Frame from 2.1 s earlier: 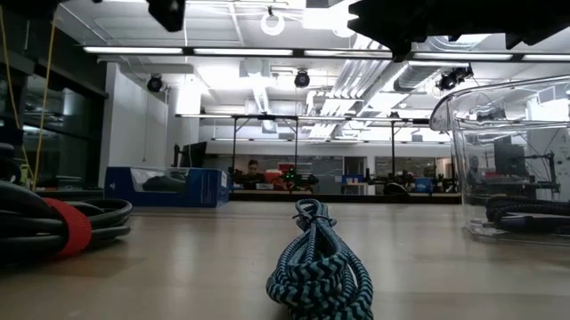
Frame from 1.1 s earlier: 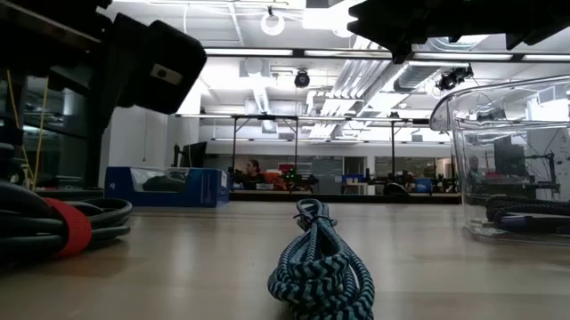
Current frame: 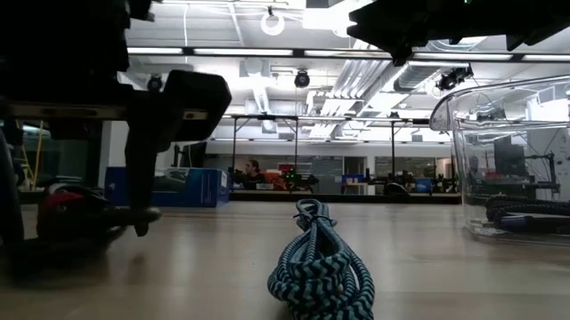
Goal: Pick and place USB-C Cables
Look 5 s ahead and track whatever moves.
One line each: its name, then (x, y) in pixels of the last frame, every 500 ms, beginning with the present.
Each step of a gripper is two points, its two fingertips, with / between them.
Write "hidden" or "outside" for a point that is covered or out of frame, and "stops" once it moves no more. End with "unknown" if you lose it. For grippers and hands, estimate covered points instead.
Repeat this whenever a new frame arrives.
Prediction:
black coiled cable with red strap: (82, 224) (86, 225) (110, 209) hidden hidden hidden (239, 1) (212, 4) (222, 8) (236, 12) (264, 19)
robot's left gripper: (195, 247)/(121, 275) (179, 255)/(130, 273) (161, 241)/(156, 242) (162, 157)/(159, 157) outside outside outside outside outside (264, 3)/(264, 2) (289, 16)/(289, 15)
robot's right gripper: (348, 17)/(347, 29) (348, 17)/(347, 29) (348, 18)/(347, 30) (348, 19)/(347, 31) (349, 21)/(347, 33) (349, 21)/(347, 33) (349, 21)/(347, 33) (348, 18)/(347, 31) (348, 17)/(347, 30) outside/(329, 5) outside/(293, 14)

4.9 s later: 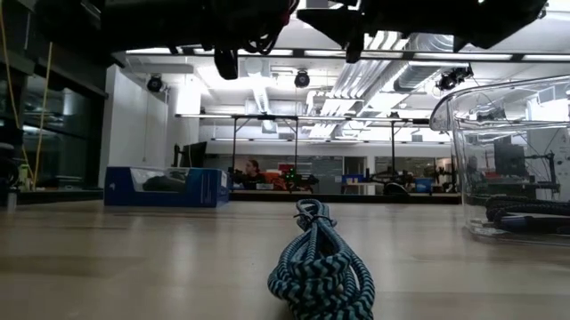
black coiled cable with red strap: (263, 20) (268, 19) (281, 16) (280, 15) (278, 15) (291, 17) (323, 18) (354, 20) (392, 25) (416, 11) hidden
robot's left gripper: (287, 17)/(287, 16) (294, 17)/(294, 16) (313, 12)/(313, 11) (306, 9)/(306, 7) (306, 11)/(307, 7) (306, 13)/outside (304, 22)/outside (245, 9)/outside outside stops
robot's right gripper: outside/(297, 13) outside/(288, 9) outside/(286, 6) outside/(286, 0) outside outside outside/(289, 0) outside outside outside (564, 25)/(560, 36)

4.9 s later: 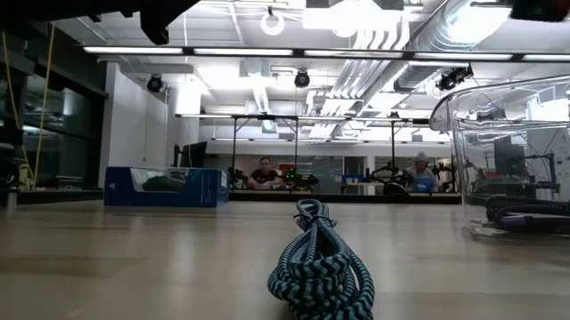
black coiled cable with red strap: hidden (557, 76) (565, 101) (563, 108) (562, 158) (556, 182) (548, 197) (540, 212) stops
robot's right gripper: outside/(525, 9) outside outside outside outside outside outside outside outside outside (489, 44)/(493, 72)

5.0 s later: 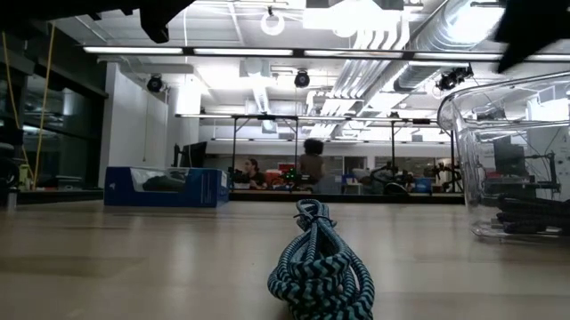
robot's right gripper: (489, 44)/(493, 72) (340, 69)/(348, 79) (331, 78)/(336, 89) outside/(342, 14) outside/(340, 13) outside/(340, 14) outside/(340, 15) outside/(340, 16) outside/(340, 19) outside/(339, 22) outside/(339, 24)

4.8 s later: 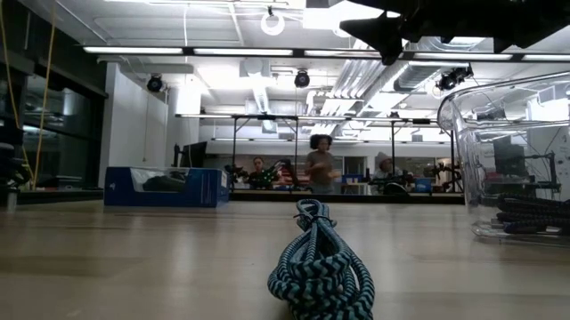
black coiled cable with green tie: hidden hidden hidden (71, 22) (124, 24) (224, 27) (228, 18) (285, 32) stops
robot's left gripper: outside outside outside outside (224, 11)/(224, 11) (234, 24)/(234, 24) (241, 10)/(241, 10) (294, 32)/(294, 32) (300, 24)/(300, 24) (300, 24)/(300, 24) (298, 26)/(298, 14)
robot's right gripper: outside/(339, 23) outside/(339, 24) outside/(339, 24) outside/(339, 25) (346, 1)/(339, 29) outside/(336, 24) (326, 6)/(323, 34) outside/(300, 22) outside/(269, 21) (268, 0)/(268, 4) (271, 6)/(271, 8)

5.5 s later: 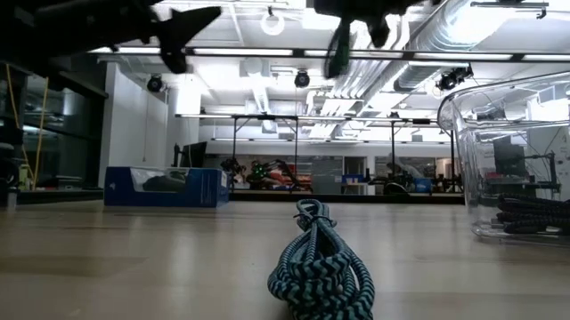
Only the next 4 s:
black coiled cable with green tie: (341, 38) hidden hidden hidden (558, 9) (553, 64) (551, 99) (550, 108) (537, 175)
clear plastic container: (519, 158) (519, 158) (519, 158) (519, 158) (519, 158) (519, 158) (518, 155) (517, 155) (514, 148)
robot's left gripper: (224, 9)/outside (201, 2)/outside (201, 2)/outside (201, 2)/outside (202, 6)/outside stops
robot's right gripper: (315, 7)/(315, 7) (378, 14)/(378, 15) outside (549, 5)/(549, 5) outside outside outside outside outside

